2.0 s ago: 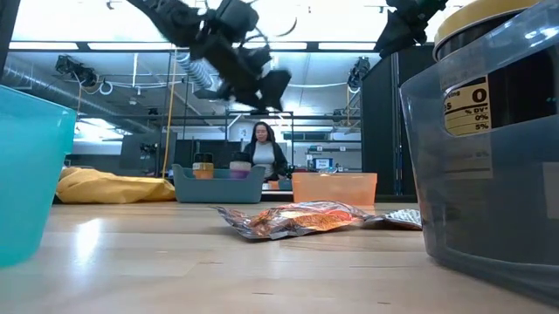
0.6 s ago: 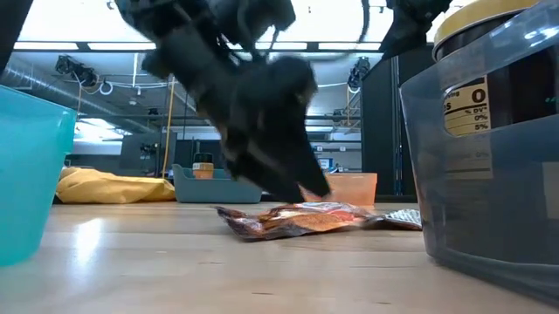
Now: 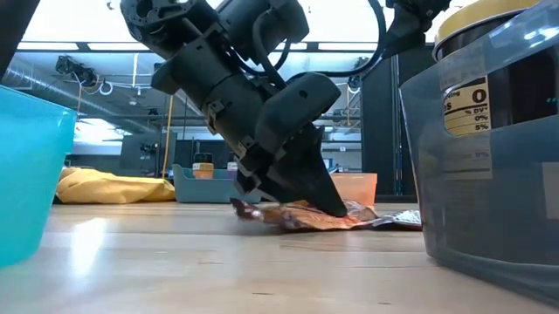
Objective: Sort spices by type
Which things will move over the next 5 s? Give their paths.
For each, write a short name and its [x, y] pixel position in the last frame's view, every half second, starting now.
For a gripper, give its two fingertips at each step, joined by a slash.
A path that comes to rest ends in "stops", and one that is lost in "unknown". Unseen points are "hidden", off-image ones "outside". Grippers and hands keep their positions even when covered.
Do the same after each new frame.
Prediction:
orange and silver foil spice packet: [306, 215] [303, 179] [298, 149] [293, 124] [305, 131] [311, 145] [319, 162] [330, 183] [333, 189] stops
robot's left gripper: [315, 247]/[330, 245] [324, 214]/[326, 212] [326, 127]/[328, 125] [303, 112]/[305, 112] [311, 126]/[312, 126] [314, 149]/[316, 149] [316, 145]/[319, 144] [315, 144]/[323, 142] [329, 132]/[335, 127] [353, 98]/[355, 90] [387, 106]/[386, 94]

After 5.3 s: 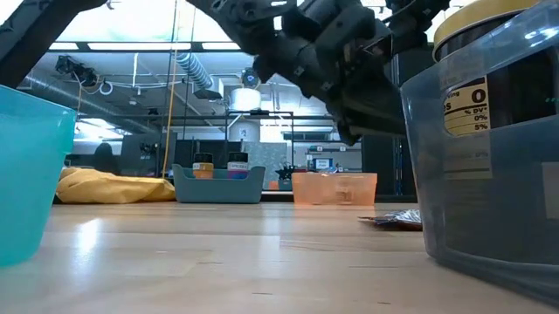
orange and silver foil spice packet: [411, 219] [411, 219] [412, 220] [412, 220] [412, 213] [405, 181] [391, 118] [351, 135] [327, 129] [325, 127] [315, 142]
robot's left gripper: [413, 132]/[415, 119] [407, 173]/[411, 171] [407, 193]/[415, 192] [406, 229]/[416, 232] [404, 243]/[410, 242] [416, 190]/[420, 188] [392, 124]/[395, 121] [345, 136]/[348, 135] [319, 131]/[322, 130] [319, 132]/[321, 131] [313, 139]/[315, 138]

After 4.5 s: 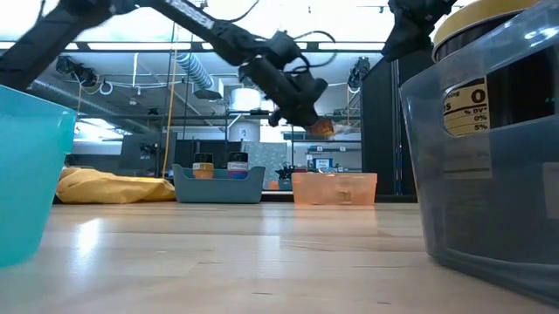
orange and silver foil spice packet: [325, 127] [315, 142] [307, 156] [309, 168] [313, 185] stops
robot's left gripper: [319, 132]/[321, 131] [313, 139]/[315, 138] [306, 162]/[308, 161] [307, 169]/[310, 167] [307, 166]/[318, 161] [336, 127]/[343, 113] [320, 13]/[323, 2] outside outside outside [148, 10]/[147, 0]
robot's right gripper: [383, 55]/[387, 63] [378, 52]/[383, 60] [375, 50]/[380, 58] [376, 50]/[380, 58] [376, 50]/[380, 58] [376, 46]/[380, 54] outside outside outside outside/[460, 7] [474, 15]/[469, 38]

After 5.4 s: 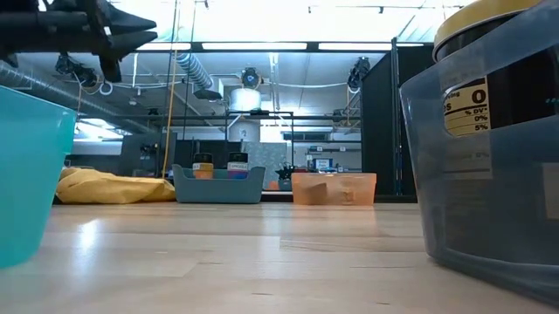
robot's left gripper: [157, 33]/[156, 24] [160, 47]/[159, 39] [158, 50]/[157, 45] [158, 51]/[157, 45] [158, 49]/[157, 43] [158, 48]/[156, 43] [160, 73]/[159, 68] stops
robot's right gripper: [463, 36]/[457, 59] [459, 38]/[453, 61] [460, 50]/[455, 72] [454, 80]/[446, 103] [467, 49]/[445, 69] [471, 55]/[448, 70] [469, 59]/[447, 73] [465, 61]/[444, 74] stops

